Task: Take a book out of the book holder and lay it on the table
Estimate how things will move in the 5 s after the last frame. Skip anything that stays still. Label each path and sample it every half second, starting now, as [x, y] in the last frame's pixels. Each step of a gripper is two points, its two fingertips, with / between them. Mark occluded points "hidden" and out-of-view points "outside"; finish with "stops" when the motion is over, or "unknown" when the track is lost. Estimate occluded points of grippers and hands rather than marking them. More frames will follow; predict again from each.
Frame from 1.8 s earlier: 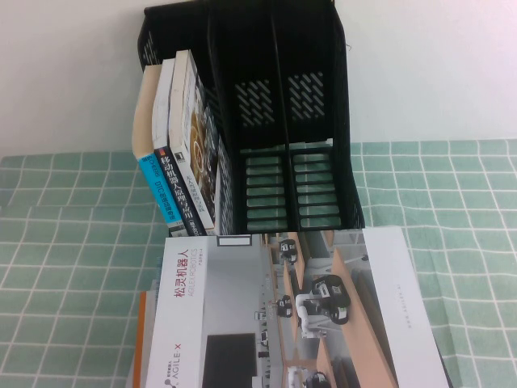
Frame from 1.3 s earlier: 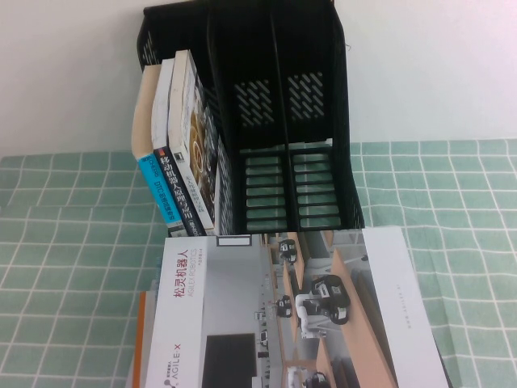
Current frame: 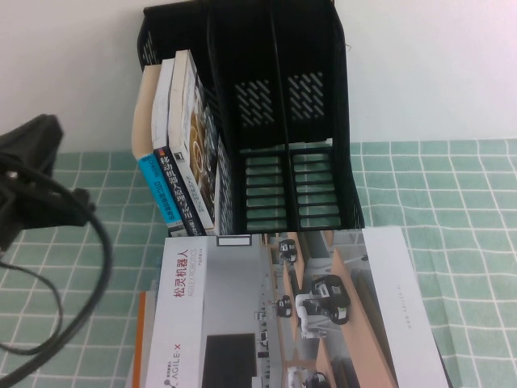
robot's left gripper: [57, 126]/[57, 126] [134, 135]/[134, 135] [157, 145]/[158, 145] [168, 167]/[168, 167] [167, 142]/[167, 142] [174, 112]/[174, 112] [185, 134]/[185, 134] [195, 123]/[195, 123] stops
robot's right gripper: outside [510, 97]/[510, 97] [309, 166]/[309, 166] [249, 164]/[250, 163] [214, 172]/[231, 151] [211, 183]/[228, 160] [210, 186]/[226, 164] [209, 183]/[226, 163] [213, 193]/[227, 171] [189, 192]/[205, 170] [196, 180]/[213, 159]

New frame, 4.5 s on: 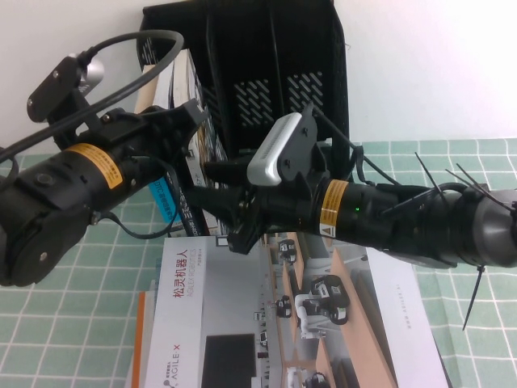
white book with steering wheel cover: [198, 140] [200, 140] [204, 141] [207, 141] [210, 140] [213, 138] [223, 107] [238, 57] [236, 146] [233, 252] [246, 255]
robot's left gripper: [197, 122]/[197, 122] [199, 123]/[199, 123] [207, 125]/[207, 125] [210, 125]/[210, 124] [214, 126]/[214, 126] [237, 126]/[237, 126] [315, 123]/[315, 123] [207, 68]/[207, 68] [80, 32]/[80, 32] [47, 157]/[47, 157] [56, 179]/[56, 179]
robot's right gripper: [189, 192]/[205, 170] [196, 180]/[213, 159] [197, 178]/[214, 158] [198, 180]/[216, 160] [214, 186]/[226, 173] [214, 175]/[222, 168] [226, 133]/[235, 126] [252, 3]/outside outside [231, 183]/[228, 163] [230, 202]/[228, 189]

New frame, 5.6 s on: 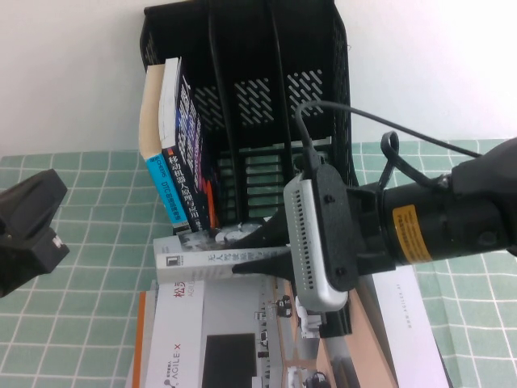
white book with steering wheel cover: [263, 259] [274, 288] [279, 300] stops
robot's left gripper: [55, 179]/[55, 179] [66, 183]/[66, 183] [66, 183]/[66, 183] [66, 183]/[66, 183] [61, 209]/[62, 209] [109, 249]/[109, 249] [122, 257]/[122, 257] [123, 258]/[123, 258] [85, 281]/[85, 281] outside outside
robot's right gripper: [234, 261]/[233, 248] [230, 315]/[226, 267] [276, 30]/[277, 27] outside outside outside outside stops

